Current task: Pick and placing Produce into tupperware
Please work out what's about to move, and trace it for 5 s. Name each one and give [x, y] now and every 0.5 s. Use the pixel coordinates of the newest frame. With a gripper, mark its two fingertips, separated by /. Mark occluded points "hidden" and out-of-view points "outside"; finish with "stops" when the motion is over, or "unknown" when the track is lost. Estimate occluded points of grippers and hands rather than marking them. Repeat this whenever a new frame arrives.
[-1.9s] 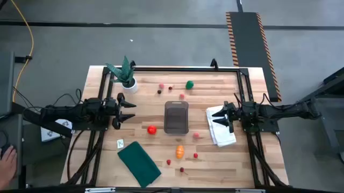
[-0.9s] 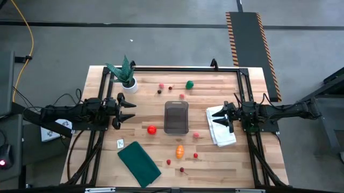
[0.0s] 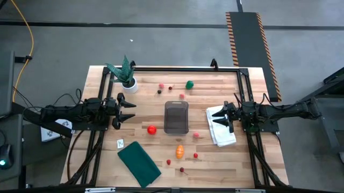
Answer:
robot's left gripper: [136, 107]/[135, 115] [136, 107]/[135, 115] [136, 107]/[135, 115] [137, 108]/[135, 114] [136, 110]/[134, 110] [137, 109]/[134, 109] [136, 106]/[135, 107] [133, 102]/[131, 103] [120, 91]/[119, 92] [114, 74]/[115, 76] [117, 70]/[118, 73]
robot's right gripper: [212, 121]/[212, 116] [212, 121]/[212, 116] [212, 121]/[212, 116] [212, 120]/[211, 116] [213, 103]/[212, 104] [213, 101]/[213, 103] [213, 101]/[213, 102] [215, 99]/[215, 99] [226, 90]/[225, 89] [230, 74]/[230, 74] [226, 73]/[227, 72]

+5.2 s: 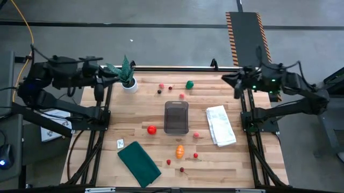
robot's left gripper: [120, 76]/[121, 79] [129, 87]/[130, 90] [133, 94]/[134, 97] [132, 94]/[133, 97] [132, 94]/[133, 97] [130, 95]/[131, 98] [129, 95]/[130, 98] stops
robot's right gripper: [220, 79]/[221, 78] [209, 94]/[210, 93] [202, 108]/[203, 107] [198, 122]/[199, 121] [194, 128]/[194, 126] [193, 121]/[193, 119] [193, 129]/[194, 124] [193, 136]/[194, 131] [195, 138]/[196, 133] [194, 136]/[196, 131] [191, 135]/[193, 130]

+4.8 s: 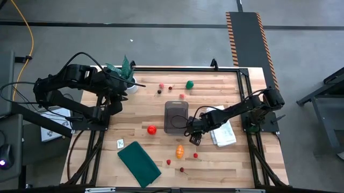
small pink fruit: hidden hidden hidden hidden hidden hidden [195, 123] [191, 115] [183, 109] [177, 111] hidden
robot's right gripper: [192, 135]/[195, 129] [192, 136]/[194, 131] [192, 136]/[194, 131] [192, 137]/[194, 132] [192, 136]/[194, 133] [193, 135]/[195, 132] [193, 127]/[195, 124] [188, 116]/[189, 113] [180, 112]/[182, 109] [176, 114]/[177, 111] [175, 113]/[176, 110]

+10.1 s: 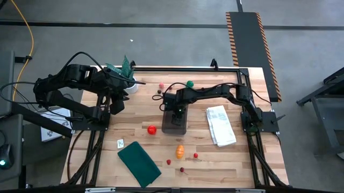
robot's left gripper: [128, 95]/[129, 99] [128, 95]/[129, 99] [128, 95]/[129, 99] [129, 95]/[129, 98] [133, 102]/[133, 105] [143, 110]/[144, 113] [150, 113]/[150, 117] [151, 121]/[150, 130] [150, 122]/[149, 134] [152, 123]/[151, 135] [153, 124]/[151, 135]
robot's right gripper: [176, 120]/[177, 115] [169, 114]/[170, 108] [180, 106]/[181, 100] [187, 85]/[190, 81] [195, 86]/[198, 81] [198, 86]/[201, 82] [201, 107]/[203, 102] [202, 117]/[203, 112] stops

